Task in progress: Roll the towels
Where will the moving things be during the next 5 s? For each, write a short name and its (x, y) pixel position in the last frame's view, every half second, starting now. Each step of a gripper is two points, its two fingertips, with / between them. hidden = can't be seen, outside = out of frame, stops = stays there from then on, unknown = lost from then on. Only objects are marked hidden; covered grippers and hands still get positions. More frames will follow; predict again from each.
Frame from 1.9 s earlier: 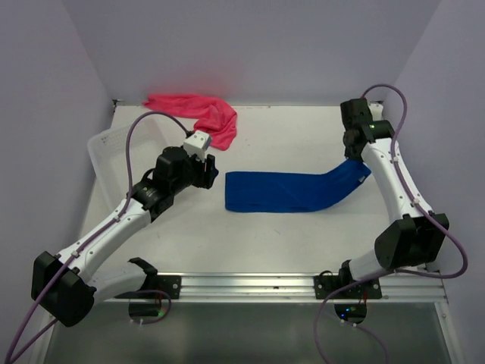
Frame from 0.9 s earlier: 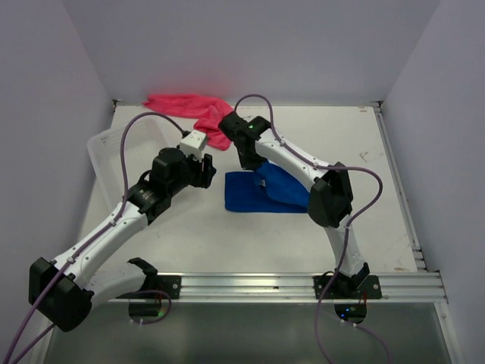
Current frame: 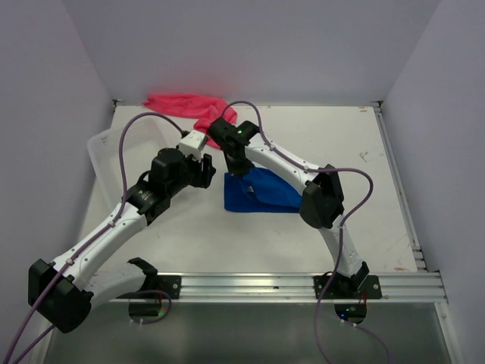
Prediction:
blue towel: (263, 191) (260, 193) (258, 193) (259, 193) (259, 193) (259, 193) (259, 193) (256, 194) (252, 196) stops
robot's left gripper: (201, 164)/(215, 170) (201, 163)/(215, 169) (201, 163)/(215, 169) (200, 163)/(215, 169) (213, 174)/(226, 178) (229, 187)/(236, 190) (229, 196)/(233, 197) (223, 201)/(224, 201) (219, 203)/(225, 204) (234, 159)/(247, 162) (255, 157)/(268, 160)
robot's right gripper: (241, 176)/(241, 176) (236, 181)/(236, 181) (226, 186)/(230, 185) (233, 187)/(240, 187) (292, 176)/(295, 177) (292, 174)/(292, 174) (290, 176)/(290, 176) (290, 177)/(290, 177) (288, 172)/(291, 172) (290, 185)/(297, 188) (287, 203)/(296, 208)

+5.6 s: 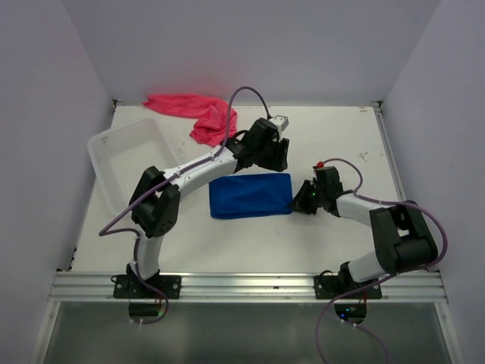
blue towel: (251, 196) (249, 195) (249, 195) (250, 195) (253, 196) (256, 201) (257, 207) (257, 208) (256, 208) (254, 209) (248, 209)
robot's left gripper: (274, 164)/(287, 167) (289, 174)/(300, 177) (282, 172)/(292, 174) (283, 176)/(289, 177) (287, 179)/(287, 179) (292, 185)/(292, 185) (295, 184)/(295, 184) (292, 185)/(292, 185) (291, 185)/(291, 185) (285, 186)/(285, 186) (277, 185)/(277, 185)
robot's right gripper: (288, 207)/(288, 208) (285, 204)/(286, 205) (285, 204)/(286, 205) (285, 205)/(286, 205) (287, 209)/(288, 210) (292, 217)/(293, 217) (297, 219)/(298, 219) (298, 219)/(299, 219) (296, 220)/(297, 220) (292, 219)/(293, 219) (285, 218)/(286, 218)

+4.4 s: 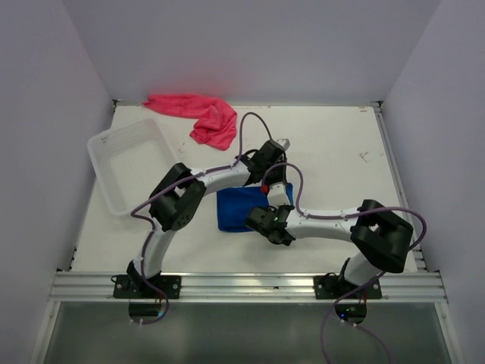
blue towel: (255, 209) (249, 209) (245, 208) (242, 208) (241, 208) (240, 208) (239, 209) (238, 209) (238, 209) (238, 209) (241, 212)
robot's left gripper: (286, 186)/(286, 186) (278, 185)/(278, 185) (273, 184)/(273, 184) (271, 183)/(271, 183) (268, 182)/(268, 182) (266, 183)/(266, 183) (266, 183)/(266, 183) (265, 183)/(265, 183) (265, 184)/(265, 184) (266, 182)/(266, 182) (263, 186)/(263, 186)
robot's right gripper: (292, 220)/(293, 219) (286, 218)/(287, 218) (281, 217)/(282, 217) (275, 220)/(284, 217) (288, 212)/(293, 213) (279, 205)/(285, 208) (275, 208)/(283, 211) (272, 209)/(281, 212) (274, 212)/(277, 213) (275, 212)/(277, 213) (278, 213)/(279, 213)

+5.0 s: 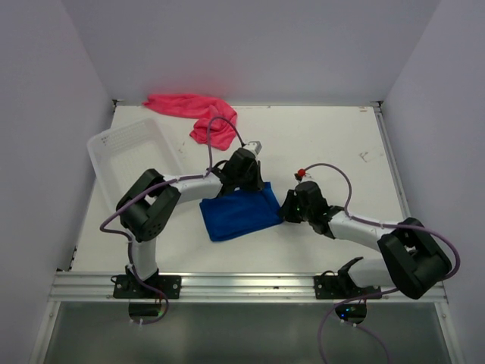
robot's left gripper: (263, 186)/(263, 186) (261, 189)/(266, 189) (268, 177)/(275, 177) (271, 184)/(277, 184) (268, 189)/(275, 190) (267, 190)/(274, 192) (267, 192)/(270, 192) (271, 192)/(271, 192) (273, 190)/(273, 190) (276, 188)/(276, 188) (276, 187)/(276, 187)

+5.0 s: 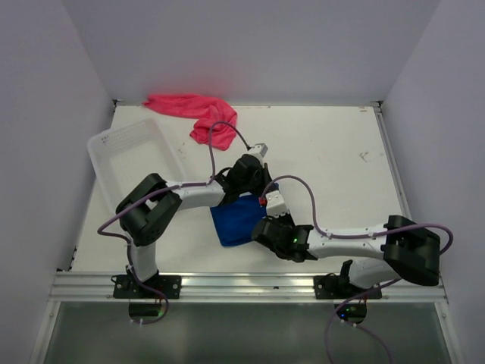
robot's left gripper: (276, 187)/(276, 187) (271, 190)/(271, 190) (269, 192)/(269, 192) (263, 193)/(263, 193) (261, 194)/(261, 194) stops
robot's right gripper: (281, 219)/(283, 218) (281, 220)/(282, 220) (279, 221)/(281, 221) (274, 220)/(275, 220) (272, 220)/(273, 220) (264, 217)/(269, 214) (270, 219)/(277, 217) (277, 217)/(287, 218) (270, 217)/(280, 219) (267, 217)/(278, 220) (267, 221)/(271, 222)

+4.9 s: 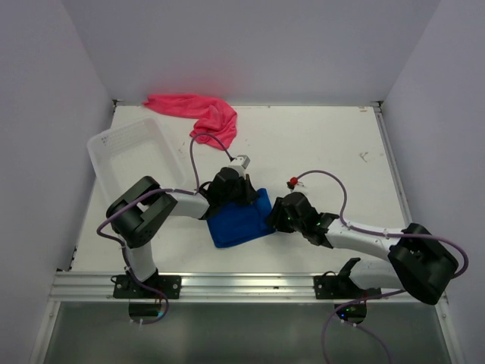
blue towel: (240, 218) (240, 220) (238, 222) (237, 222) (234, 221) (233, 222) stops
robot's left gripper: (258, 195)/(258, 195) (258, 195)/(258, 195) (257, 193)/(258, 193) (254, 184)/(255, 184) (255, 186)/(257, 186) (252, 199)/(253, 199) (250, 205)/(250, 205) stops
robot's right gripper: (265, 221)/(273, 223) (270, 222)/(272, 222) (268, 223)/(271, 222) (266, 223)/(269, 222) (260, 224)/(263, 223) (258, 225)/(260, 223) (257, 225)/(259, 223) (254, 223)/(266, 218) (254, 222)/(266, 221) (252, 229)/(264, 228) (257, 229)/(259, 229)

